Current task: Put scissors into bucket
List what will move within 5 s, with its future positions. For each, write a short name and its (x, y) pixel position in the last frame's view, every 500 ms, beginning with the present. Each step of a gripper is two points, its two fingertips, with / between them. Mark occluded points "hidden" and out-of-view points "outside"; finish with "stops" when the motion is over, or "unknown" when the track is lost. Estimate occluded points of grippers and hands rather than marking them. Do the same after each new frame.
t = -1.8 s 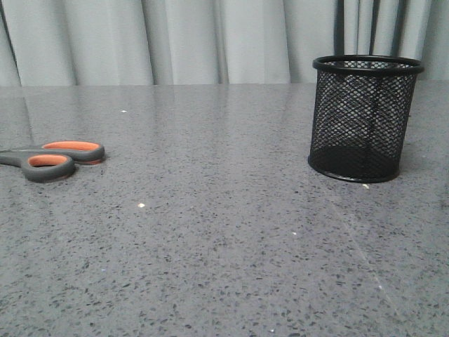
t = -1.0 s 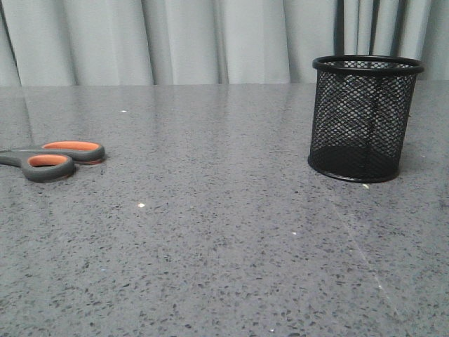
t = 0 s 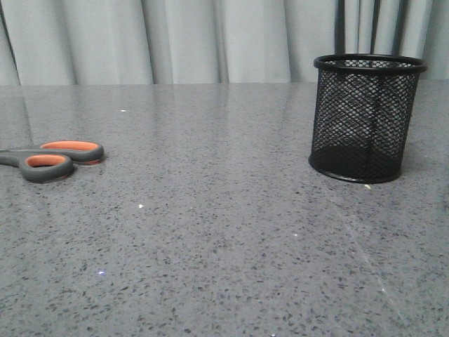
grey and orange scissors: (48, 159) (48, 159) (48, 159) (48, 159) (48, 159) (48, 159) (48, 159) (49, 159) (55, 29) hidden hidden
robot's left gripper: outside outside outside outside outside (1, 135)/outside (11, 147)/outside (1, 150)/outside (12, 31)/(5, 45) outside outside

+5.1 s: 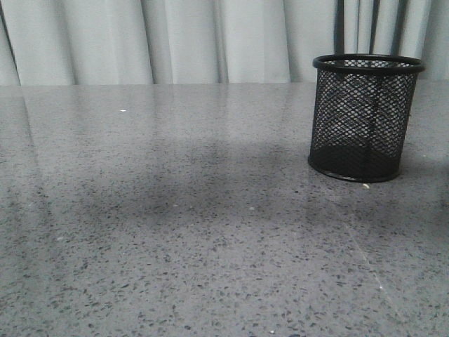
grey and orange scissors: hidden hidden hidden hidden hidden hidden (380, 37) (394, 61) (394, 71) stops

